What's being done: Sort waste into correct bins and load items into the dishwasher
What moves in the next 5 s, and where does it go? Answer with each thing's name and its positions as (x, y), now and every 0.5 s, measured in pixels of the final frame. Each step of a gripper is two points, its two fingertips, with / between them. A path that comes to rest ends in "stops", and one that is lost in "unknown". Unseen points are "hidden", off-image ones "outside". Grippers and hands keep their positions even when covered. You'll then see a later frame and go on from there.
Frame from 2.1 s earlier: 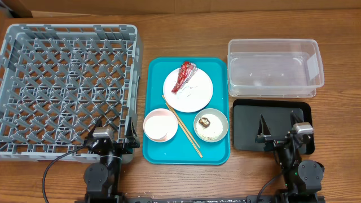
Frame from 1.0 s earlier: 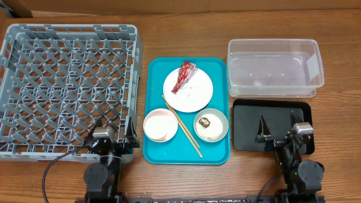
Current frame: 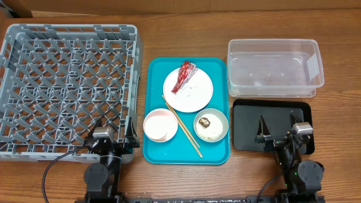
crumpled white napkin: (190, 88) (190, 88) (190, 88) (190, 88) (190, 88) (190, 88) (190, 88) (190, 88) (193, 84) (206, 76) (229, 73)
robot's right gripper: (260, 116)/(290, 113) (260, 116)/(290, 113) (260, 116)/(290, 113) (261, 116)/(290, 113) (264, 112)/(294, 112) (249, 93)/(276, 93) (195, 90)/(218, 84) (178, 95)/(197, 93) (190, 96)/(191, 96) (232, 62)/(232, 62) (230, 53)/(248, 59)

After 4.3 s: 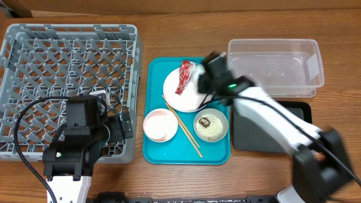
crumpled white napkin: (197, 78) (220, 74) (243, 70) (257, 68) stops
red wrapper: (185, 77) hidden hidden hidden (219, 48) (244, 68) (264, 85) hidden (267, 88) stops
grey bowl: (211, 125) (211, 125) (211, 125) (211, 125) (211, 125) (211, 125) (211, 125) (211, 125) (212, 124) (214, 120) (221, 117)
robot's right gripper: (207, 80)/(207, 80) (243, 63)/(260, 69) (189, 64)/(209, 64) (177, 85)/(191, 85) (199, 80)/(199, 81) (260, 67)/(264, 70) (245, 70)/(265, 75) (212, 117)/(231, 112) (187, 136)/(200, 130) (196, 133)/(196, 133) (217, 106)/(217, 106)

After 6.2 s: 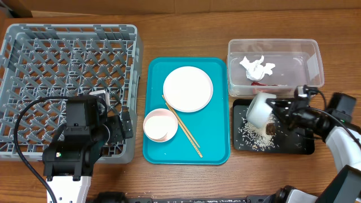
grey bowl: (261, 110) (270, 108) (271, 108) (268, 107) (250, 105) (227, 99) (200, 88) (197, 88) hidden (198, 91) (198, 91)
white cup: (157, 127) (157, 127) (157, 127) (157, 127) (157, 127) (157, 127) (157, 127) (157, 127) (158, 128) (159, 128) (180, 89)
robot's left gripper: (98, 125)/(129, 119) (98, 125)/(129, 119) (98, 125)/(129, 119) (98, 125)/(129, 119) (98, 124)/(129, 119) (98, 124)/(129, 119) (98, 124)/(129, 119) (98, 124)/(129, 119) (98, 124)/(129, 119) (98, 125)/(129, 120) (108, 118)/(137, 114)
robot's right gripper: (267, 101)/(267, 101) (278, 100)/(278, 100) (278, 100)/(278, 100) (278, 100)/(278, 100) (261, 102)/(261, 102) (217, 93)/(217, 93) (192, 92)/(192, 92) (185, 103)/(191, 100) (165, 114)/(172, 111) (168, 127)/(169, 126) (190, 88)/(190, 88)

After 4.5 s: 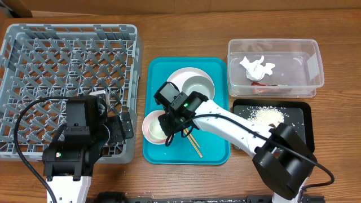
white cup: (159, 128) (180, 89) (178, 86) (175, 83) (175, 83) (177, 85) (176, 84) (175, 84) (177, 84) (178, 84) hidden
robot's left gripper: (98, 125)/(129, 120) (108, 118)/(137, 114) (160, 86)/(177, 96) (180, 84)/(190, 99) (179, 85)/(186, 98) (169, 79)/(179, 91) (172, 81)/(180, 95) (176, 80)/(182, 95) (180, 83)/(185, 96) (177, 83)/(183, 92) (120, 102)/(134, 97)
robot's right gripper: (168, 127)/(169, 126) (190, 88)/(190, 88) (191, 84)/(192, 84) (187, 88)/(187, 88) (187, 90)/(187, 90) (191, 89)/(191, 89) (188, 88)/(188, 88) (188, 88)/(188, 88) (187, 89)/(188, 89) (188, 89)/(194, 92) (234, 87)/(249, 91)

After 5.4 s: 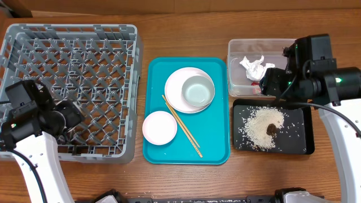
pink bowl: (160, 128) (160, 128) (160, 128) (159, 127) (158, 124) (139, 78) (102, 56) (90, 61) (86, 68) (83, 76) (83, 76)
robot's left gripper: (62, 126)/(79, 114) (67, 134)/(90, 116) (88, 107)/(113, 94) (161, 113)/(183, 119) (174, 132)/(174, 132) (155, 82)/(155, 82) (106, 60)/(106, 60) (87, 63)/(87, 63) (63, 79)/(62, 74) (77, 67)/(82, 65) (157, 64)/(179, 74)
robot's right gripper: (261, 85)/(280, 90) (261, 88)/(280, 92) (259, 88)/(284, 93) (257, 91)/(288, 97) (257, 92)/(288, 98) (257, 92)/(288, 98) (257, 93)/(289, 100) (257, 93)/(289, 100) (258, 94)/(289, 101) (261, 98)/(293, 105) (281, 101)/(315, 114)

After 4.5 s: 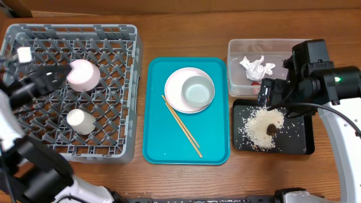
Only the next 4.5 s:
grey bowl: (198, 91) (198, 91) (196, 90) (193, 87) (176, 69) (129, 46) (113, 49) (115, 47) stops
robot's left gripper: (72, 68)/(75, 66) (153, 63)/(175, 73) (193, 89)/(209, 100) (193, 104)/(194, 104) (188, 70)/(188, 70) (128, 44)/(128, 44) (110, 48)/(110, 48) (85, 68)/(86, 61) (90, 51)/(96, 48) (114, 47)/(132, 48)
robot's right gripper: (260, 98)/(292, 104) (279, 102)/(313, 114) (295, 100)/(326, 119) stops

